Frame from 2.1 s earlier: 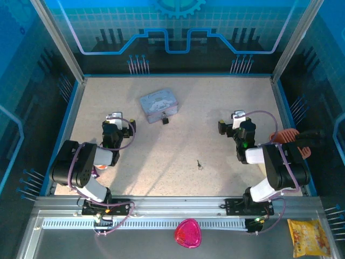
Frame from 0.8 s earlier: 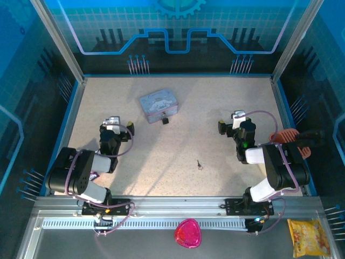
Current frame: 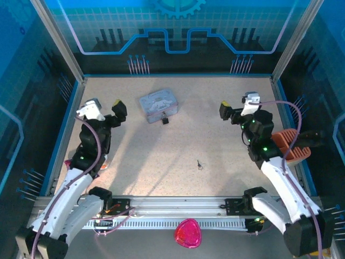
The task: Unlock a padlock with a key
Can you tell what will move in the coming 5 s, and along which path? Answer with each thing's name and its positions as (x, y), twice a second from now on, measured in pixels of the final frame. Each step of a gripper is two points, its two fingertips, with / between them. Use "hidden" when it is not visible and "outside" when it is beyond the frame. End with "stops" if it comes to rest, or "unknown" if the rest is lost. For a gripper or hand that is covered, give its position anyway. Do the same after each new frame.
robot's left gripper: (97, 107)/(117, 101) (99, 120)/(116, 111) (137, 139)/(154, 135) (148, 151)/(164, 147) stops
robot's right gripper: (227, 101)/(248, 101) (236, 113)/(255, 118) (205, 144)/(223, 145) (201, 160)/(214, 163) (201, 163)/(208, 166) (202, 167)/(206, 168) (199, 166)/(203, 166) (198, 162)/(203, 163) (195, 162)/(202, 163) (193, 163)/(201, 164) (195, 164)/(198, 164)

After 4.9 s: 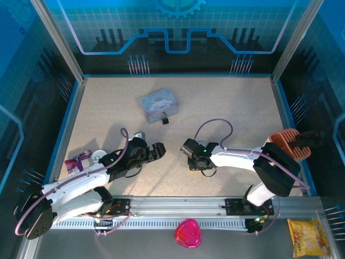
small metal key with ring: hidden hidden (187, 153) (182, 144) (182, 137) (183, 139) (183, 139) (184, 137) (184, 137) (183, 149) (184, 151)
robot's left gripper: (147, 152)/(163, 147) (146, 152)/(162, 147) (153, 151)/(168, 144) (160, 143)/(171, 144) (177, 136)/(182, 143) (182, 138)/(184, 142) (184, 140)/(185, 140) (185, 137)/(185, 137) (180, 141)/(180, 141) (178, 151)/(178, 151) (179, 154)/(179, 154)
robot's right gripper: (195, 164)/(199, 164) (195, 159)/(195, 159) (187, 149)/(187, 149) (184, 140)/(184, 140) (185, 134)/(186, 134) (186, 135)/(187, 135) (187, 135)/(187, 135) (198, 131)/(206, 131) (200, 146)/(210, 142) (191, 154)/(195, 145) (186, 154)/(189, 147)

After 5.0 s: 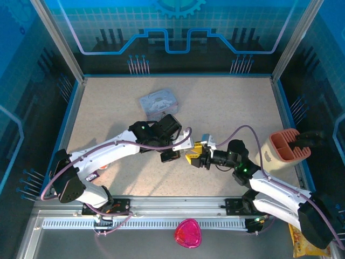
small metal key with ring: (184, 151) (183, 153) (183, 153) (182, 153) (186, 146) (185, 141) (185, 135) (183, 133) stops
robot's left gripper: (179, 154)/(179, 154) (178, 155)/(178, 156) (178, 155)/(178, 155) (178, 156)/(178, 156) (172, 134)/(176, 142) (169, 125)/(174, 126) (177, 128)/(181, 128) (180, 129)/(182, 129) (182, 127)/(182, 127) stops
robot's right gripper: (186, 154)/(189, 147) (184, 156)/(186, 151) (185, 154)/(186, 151) (185, 153)/(185, 153) (189, 144)/(189, 143) (187, 138)/(187, 138) (188, 134)/(189, 134) (186, 134)/(186, 134) (186, 134)/(186, 134) (185, 134)/(187, 134) (188, 131)/(190, 131)

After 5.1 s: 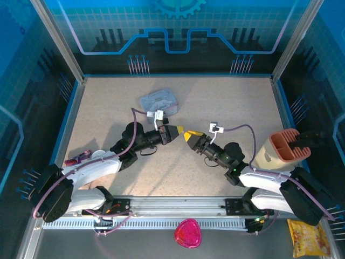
small metal key with ring: (184, 132) (184, 131) (184, 131) (190, 133) (195, 135) (201, 138) (201, 138) (201, 140) (197, 142) (195, 143) (195, 143)
light blue tin box: (159, 105) (159, 105) (159, 105) (159, 105) (159, 105) (159, 105) (159, 105) (158, 106) (158, 117) (162, 126) (162, 127)
robot's left gripper: (183, 127)/(183, 127) (184, 126)/(184, 126) (184, 127)/(184, 127) (156, 119)/(164, 118) (160, 125)/(169, 124) (162, 117)/(172, 115) (161, 119)/(170, 117) (161, 118)/(166, 117) (153, 131)/(158, 130) (162, 142)/(167, 141) (162, 145)/(169, 143)
robot's right gripper: (187, 132)/(189, 131) (187, 132)/(187, 131) (187, 132)/(187, 132) (199, 130)/(199, 130) (202, 136)/(203, 136) (205, 139)/(205, 139) (205, 140)/(206, 140) (205, 141)/(205, 141) (202, 144)/(202, 144) (199, 144)/(199, 144) (199, 144)/(199, 144)

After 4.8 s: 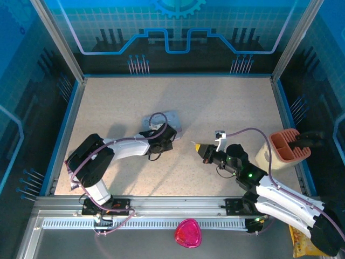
small metal key with ring: (195, 143) (195, 143) (194, 143) (195, 143) (195, 143) (194, 145) (190, 148) (185, 151) (185, 150) (185, 149) (184, 148)
light blue tin box: (162, 127) (162, 127) (162, 127) (162, 127) (162, 126) (165, 128) (168, 128) (170, 128) stops
small black padlock: hidden (165, 144) (165, 144) (165, 144) hidden (170, 142) (173, 142) (176, 142) stops
robot's left gripper: (163, 143)/(168, 142) (159, 147)/(169, 145) (161, 144)/(170, 145) (163, 143)/(171, 144) (168, 142)/(169, 142) (171, 142)/(172, 142) (176, 142)/(177, 141) (178, 142)/(179, 141) stops
robot's right gripper: (198, 144)/(199, 144) (199, 144)/(199, 144) (198, 145)/(199, 145) (199, 144)/(199, 144) (199, 145)/(199, 145) (198, 146)/(199, 146) (195, 150)/(195, 151) (189, 153)/(189, 153) (188, 151)/(188, 151) (188, 148)/(188, 148) (187, 148)/(187, 148)

